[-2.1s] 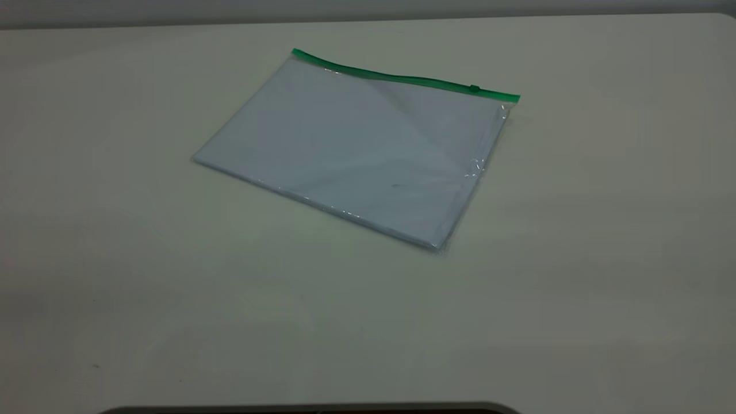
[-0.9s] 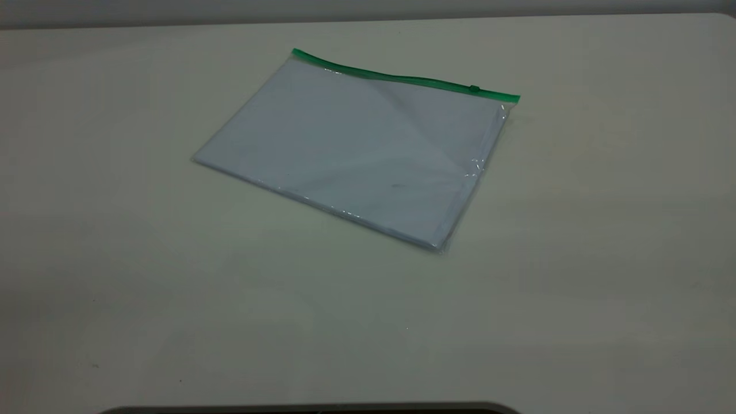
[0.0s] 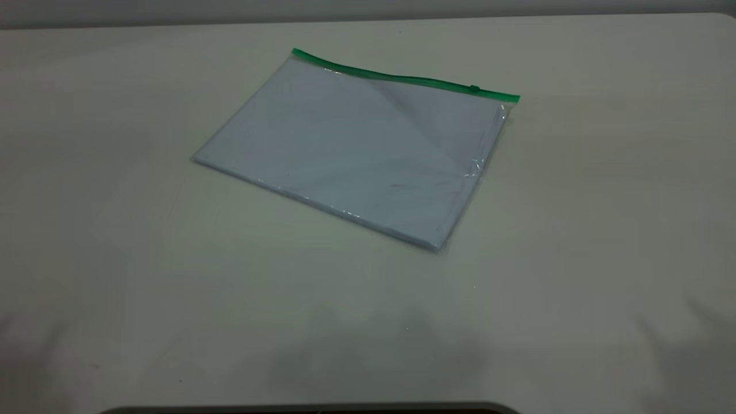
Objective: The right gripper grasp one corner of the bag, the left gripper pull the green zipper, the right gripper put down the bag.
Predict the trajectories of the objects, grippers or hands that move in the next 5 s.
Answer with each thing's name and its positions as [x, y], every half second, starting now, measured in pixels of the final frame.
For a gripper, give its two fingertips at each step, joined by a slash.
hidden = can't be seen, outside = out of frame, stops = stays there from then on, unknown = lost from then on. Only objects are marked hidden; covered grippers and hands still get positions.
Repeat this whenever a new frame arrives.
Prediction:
clear plastic bag with green zipper: [363, 144] [363, 144] [363, 144] [363, 143] [356, 143] [365, 146] [366, 154] [327, 165] [324, 174] [321, 182] [320, 187]
robot's left gripper: outside outside outside outside outside outside outside outside [349, 14]/[365, 23] [371, 32]/[385, 42] [378, 40]/[385, 45]
robot's right gripper: outside outside/[646, 9] [523, 61]/[550, 73] [506, 102]/[529, 110] [458, 104]/[473, 110] [446, 94]/[447, 94] [464, 19]/[464, 20] [384, 74]/[384, 75] stops

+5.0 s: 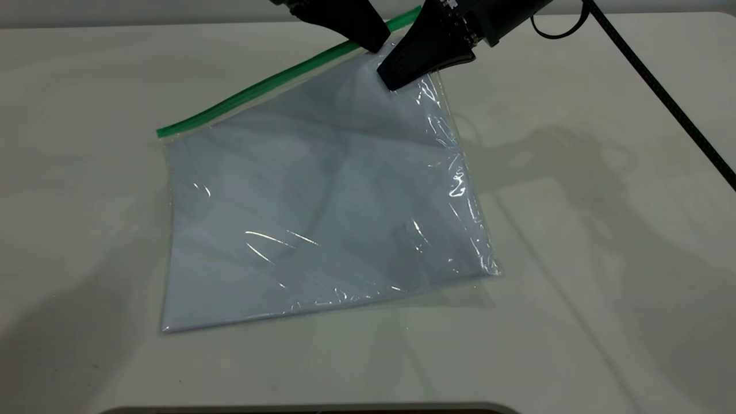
clear plastic bag with green zipper: [320, 187] [344, 169] [381, 138] [372, 118] [366, 117] [366, 121] [380, 140] [394, 159] [393, 169] stops
robot's left gripper: [378, 40]/[385, 45] [383, 26]/[385, 28] [344, 17]/[345, 17] [274, 69]/[275, 71] [220, 119]/[222, 121] [163, 137]/[165, 140] [127, 137]/[132, 141] outside outside outside outside
robot's right gripper: [385, 75]/[386, 76] [402, 48]/[403, 49] outside outside outside outside outside outside outside outside outside

